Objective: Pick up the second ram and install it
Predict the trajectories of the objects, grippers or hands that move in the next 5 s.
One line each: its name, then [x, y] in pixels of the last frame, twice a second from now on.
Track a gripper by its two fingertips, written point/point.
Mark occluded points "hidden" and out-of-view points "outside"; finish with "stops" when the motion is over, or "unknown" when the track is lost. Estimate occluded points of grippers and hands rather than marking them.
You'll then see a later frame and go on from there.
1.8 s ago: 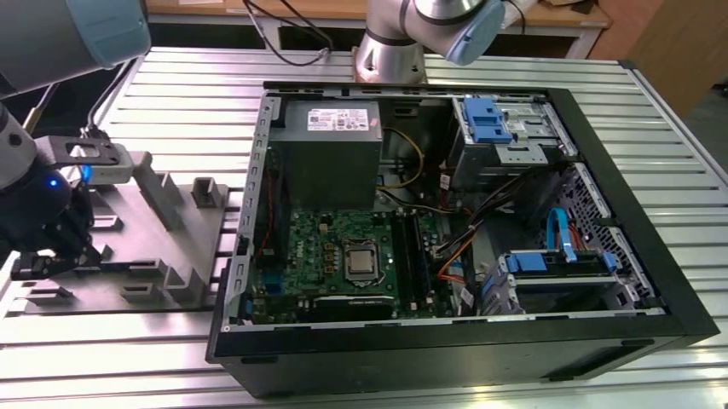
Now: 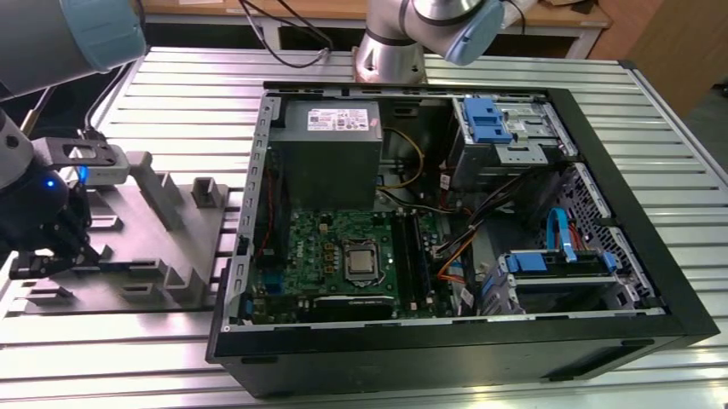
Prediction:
gripper: [98, 272]/[98, 272] [100, 269]/[97, 276] [102, 263]/[95, 282] [103, 264]/[97, 283] [106, 267]/[100, 285] stops

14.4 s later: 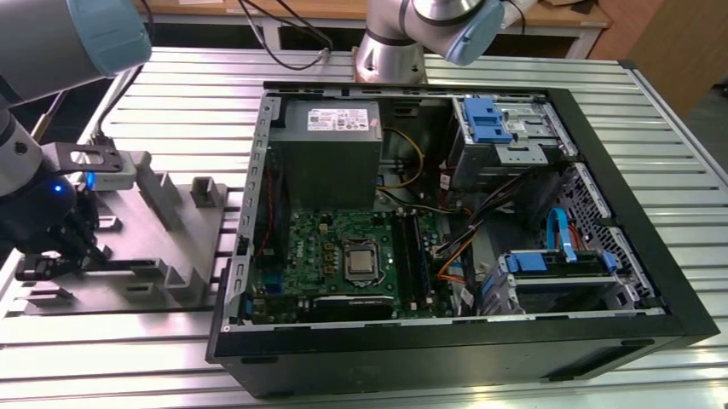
RAM stick: [99, 266] [99, 266] [98, 265] [94, 261] [89, 256] [84, 251] [77, 244] [69, 236] [62, 227] [54, 218] [46, 209]
gripper: [105, 273]/[105, 274] [105, 272]/[104, 273] [104, 272]/[103, 273] [100, 269]/[100, 270] [96, 264]/[95, 265] [89, 259]/[89, 260] [81, 252]/[81, 253] [73, 244]/[72, 245] [63, 235]/[62, 236] [53, 226]/[53, 227] [44, 217]/[44, 218]

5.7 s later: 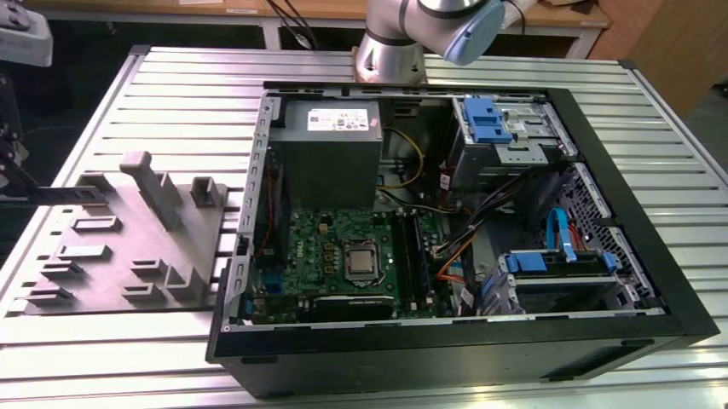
RAM stick: [35, 197] [28, 188] [19, 177] [11, 166] [9, 164] [15, 164] [39, 164] [62, 164] [88, 164] [108, 165] [124, 166]
gripper: [33, 206]/[33, 207] [26, 198]/[25, 199] [18, 188]/[17, 189] [9, 178]/[8, 179] [7, 176]/[7, 177] [15, 176]/[14, 177] [39, 175]/[38, 176] [65, 175]/[65, 176] [92, 174]/[91, 176] [117, 174]/[116, 175] [134, 174]/[134, 176]

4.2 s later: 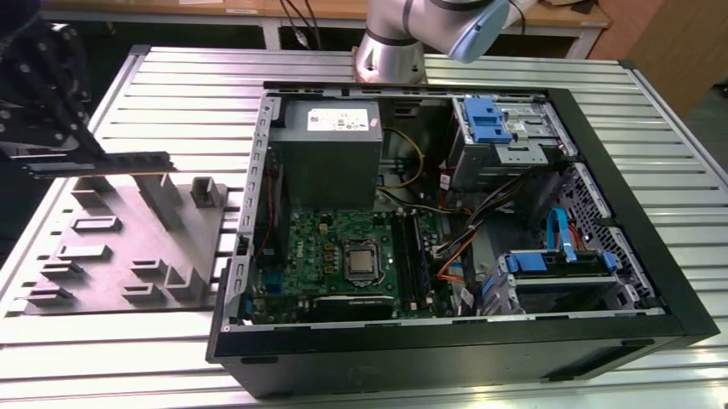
RAM stick: [98, 165] [114, 165] [131, 166] [142, 167] [158, 168] [176, 169] [196, 169] [217, 169] [237, 169] [258, 169] [271, 169]
gripper: [102, 174]/[102, 175] [125, 174]/[125, 175] [138, 175]/[138, 176] [146, 177]/[145, 178] [159, 177]/[159, 178] [175, 177]/[175, 178] [193, 177]/[193, 178] [212, 177]/[212, 178] [235, 176]/[235, 177] [259, 176]/[259, 177] [283, 175]/[283, 176]

